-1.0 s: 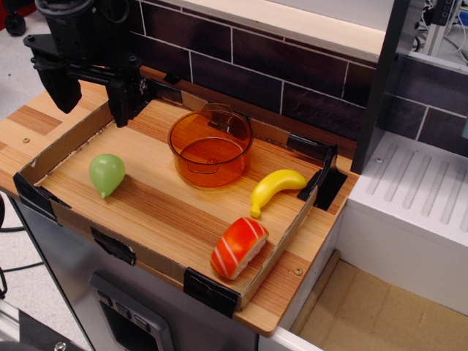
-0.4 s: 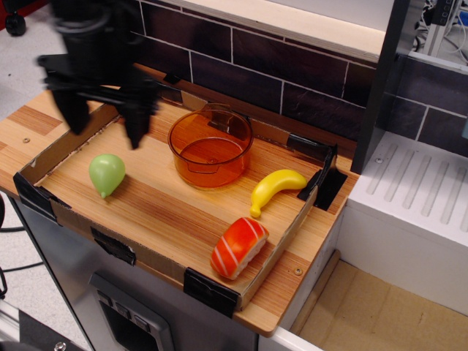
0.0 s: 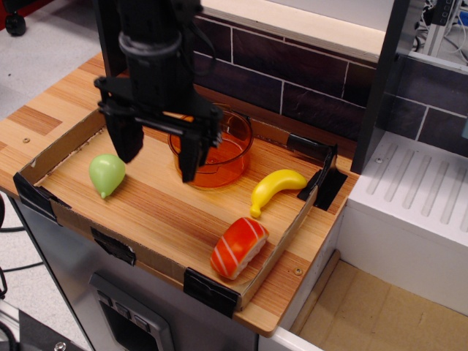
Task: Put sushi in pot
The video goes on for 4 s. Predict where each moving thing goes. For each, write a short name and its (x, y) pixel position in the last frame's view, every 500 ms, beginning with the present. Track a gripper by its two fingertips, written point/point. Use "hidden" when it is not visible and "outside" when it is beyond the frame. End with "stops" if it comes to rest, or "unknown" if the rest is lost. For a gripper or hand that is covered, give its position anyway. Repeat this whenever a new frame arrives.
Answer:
salmon sushi piece: (239, 248) (239, 248) (239, 248) (239, 248) (236, 247) (236, 228) (222, 135) (197, 116) (202, 145)
black robot gripper: (127, 162)/(187, 182) (165, 208)/(228, 231) (191, 241)/(252, 268) (200, 247)/(260, 273) (200, 250)/(257, 273) (212, 237)/(256, 249) (197, 148)/(244, 152) (175, 128)/(220, 127) (174, 138)/(233, 140)

